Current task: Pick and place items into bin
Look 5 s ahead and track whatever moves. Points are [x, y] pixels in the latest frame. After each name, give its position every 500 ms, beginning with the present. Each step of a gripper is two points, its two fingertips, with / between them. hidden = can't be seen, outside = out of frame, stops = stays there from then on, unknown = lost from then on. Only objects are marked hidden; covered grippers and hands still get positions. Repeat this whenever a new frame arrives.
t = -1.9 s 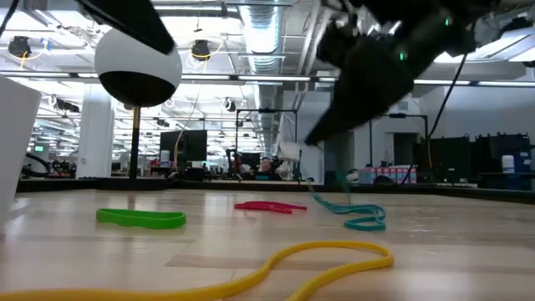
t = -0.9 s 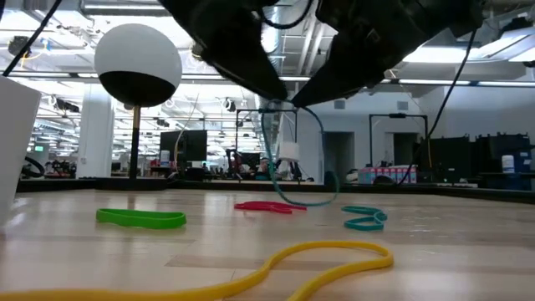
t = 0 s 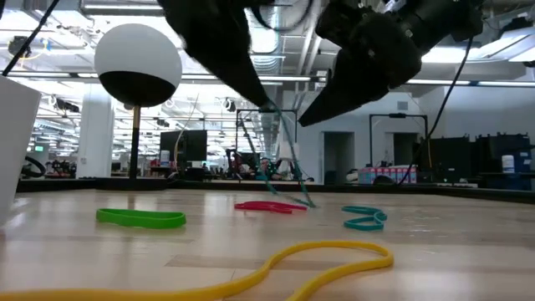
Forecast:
teal rubber band: [277, 159] hidden [29, 87] hidden hidden hidden hidden hidden hidden hidden hidden
teal rubber band: [364, 218] [364, 218] [364, 218] [364, 218] [364, 218] [364, 218] [364, 218] [360, 215] [287, 104] [293, 115] [282, 99]
robot's left gripper: [266, 105]/[266, 105] outside outside outside [165, 18]/[169, 15] [183, 42]/[189, 42] [181, 45]/[187, 45] [182, 45]/[187, 44] [212, 42]/[215, 41] [238, 47]/[242, 40] [260, 82]/[262, 78]
robot's right gripper: [301, 124]/[300, 125] [318, 144]/[316, 143] [318, 144]/[316, 144] [318, 144]/[317, 145] [352, 172]/[352, 173] [390, 168]/[374, 167] [393, 224]/[373, 219] [378, 223]/[377, 222] [274, 83]/[274, 83] [269, 82]/[269, 82] [266, 75]/[266, 75]

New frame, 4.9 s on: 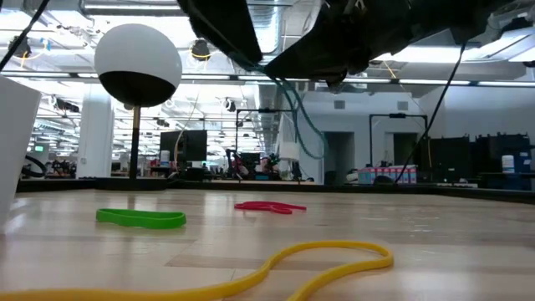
teal rubber band: [278, 94] [297, 119] [291, 119] [138, 117] [15, 115] hidden hidden hidden hidden hidden hidden
red rubber band: [270, 207] [270, 207] [270, 207] [270, 207] [270, 207] [270, 207] [270, 207] [270, 207] [271, 207] [262, 138] [283, 149]
robot's left gripper: [254, 69]/[258, 62] [263, 106]/[265, 109] [265, 102]/[267, 104] [241, 51]/[241, 51] outside outside outside outside outside [168, 51]/[170, 52] [233, 68]/[237, 72]
robot's right gripper: [265, 74]/[265, 74] [270, 86]/[270, 86] [272, 91]/[272, 91] [281, 106]/[280, 108] [291, 122]/[290, 123] [291, 121]/[290, 124] [287, 139]/[286, 140] [250, 211]/[252, 205] [249, 218]/[250, 217] [236, 62]/[236, 62] [257, 88]/[257, 88]

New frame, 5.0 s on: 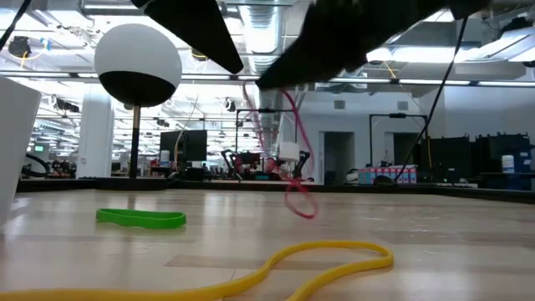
red rubber band: [283, 149] [272, 144] [268, 148] [255, 150] [256, 148] [259, 144] [261, 140] [200, 126] [97, 104] hidden hidden
robot's left gripper: [233, 68]/[237, 72] [240, 75]/[244, 82] [242, 89]/[243, 90] [248, 86]/[249, 87] [252, 80]/[254, 83] [259, 79]/[260, 80] [251, 83]/[251, 83] [201, 99]/[201, 99] [28, 76]/[28, 76] outside outside
robot's right gripper: [257, 88]/[257, 88] [247, 69]/[247, 69] [246, 72]/[246, 73] [249, 82]/[250, 85] [248, 81]/[249, 84] [245, 63]/[245, 65] [252, 73]/[252, 73] [263, 88]/[265, 86] [268, 102]/[268, 101] [268, 108]/[269, 107] [269, 109]/[270, 108]

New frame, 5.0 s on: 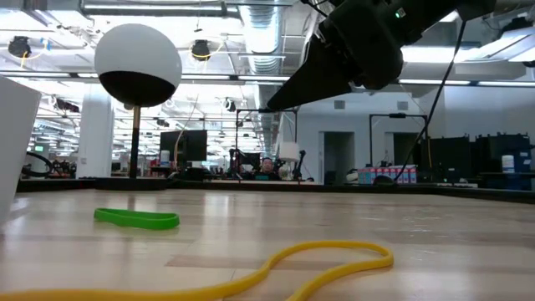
green rubber band: [136, 219] [136, 219] [136, 219] [129, 220] [149, 218] [213, 126] [253, 135] [248, 123] [265, 111] [258, 101] [258, 89]
robot's left gripper: outside outside [93, 23]/[89, 20] [97, 27]/[94, 25] [105, 21]/[104, 17] [142, 88]/[142, 90] [213, 85]/[217, 83] [223, 91]/[227, 90] [119, 87]/[111, 99] [153, 72]/[152, 76] [228, 81]/[234, 79]
robot's right gripper: [269, 109]/[270, 108] [248, 80]/[246, 84] [155, 149]/[163, 152] [142, 247]/[152, 236] [143, 224]/[143, 223] [222, 98]/[222, 98] [244, 120]/[244, 120] [240, 105]/[240, 105] [263, 109]/[263, 108] [255, 96]/[255, 96] [232, 71]/[232, 71]

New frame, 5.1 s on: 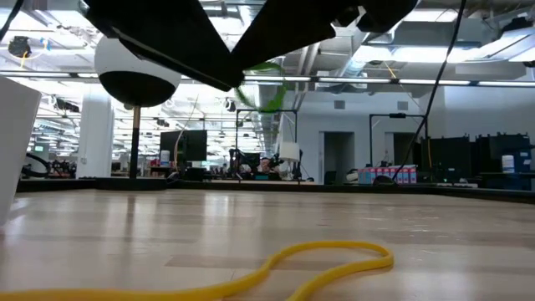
green rubber band: [259, 87] [257, 102] [243, 99] [232, 107] [117, 113] hidden hidden hidden hidden hidden hidden
yellow rubber band: [234, 278] [234, 278] [234, 278] [234, 278] [234, 278] [234, 278] [234, 278] [234, 278] [234, 278] [234, 278] [223, 278]
white plastic bin: [15, 146] [15, 146] [15, 146] [15, 146] [15, 146] [15, 146] [15, 146] [29, 148] stops
robot's left gripper: [234, 85]/[241, 83] [231, 81]/[237, 78] [236, 96]/[241, 94] [232, 103]/[232, 103] outside outside outside [87, 95]/[76, 92] [149, 75]/[147, 73] [210, 31]/[215, 23] [220, 23]/[227, 13]
robot's right gripper: [230, 69]/[230, 69] [245, 90]/[245, 90] [233, 81]/[233, 81] [238, 88]/[239, 86] [259, 118]/[258, 114] [272, 141]/[270, 136] [305, 153]/[294, 153] [331, 170]/[314, 176] [338, 176]/[323, 184] [345, 188]/[341, 191] [360, 142]/[357, 154]

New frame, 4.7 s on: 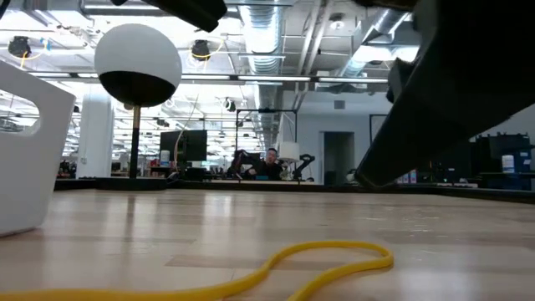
yellow rubber band: [234, 278] [216, 277] [205, 277] [200, 276] [183, 240] [165, 183] [158, 170] [152, 157] [149, 193] [147, 241] [146, 269]
robot's left gripper: [214, 28]/[220, 19] [220, 23]/[227, 14] [219, 24]/[227, 14] [218, 24]/[225, 14] [215, 30]/[222, 19] outside outside [245, 45]/outside [244, 32]/[241, 7] outside [172, 24]/outside
robot's right gripper: [373, 182]/[366, 187] [352, 168]/[351, 178] [334, 235]/[337, 226] [338, 249]/[340, 241] [312, 242]/[312, 242] outside [253, 12]/[253, 12] outside outside [273, 35]/[284, 57] [206, 194]/[235, 194]

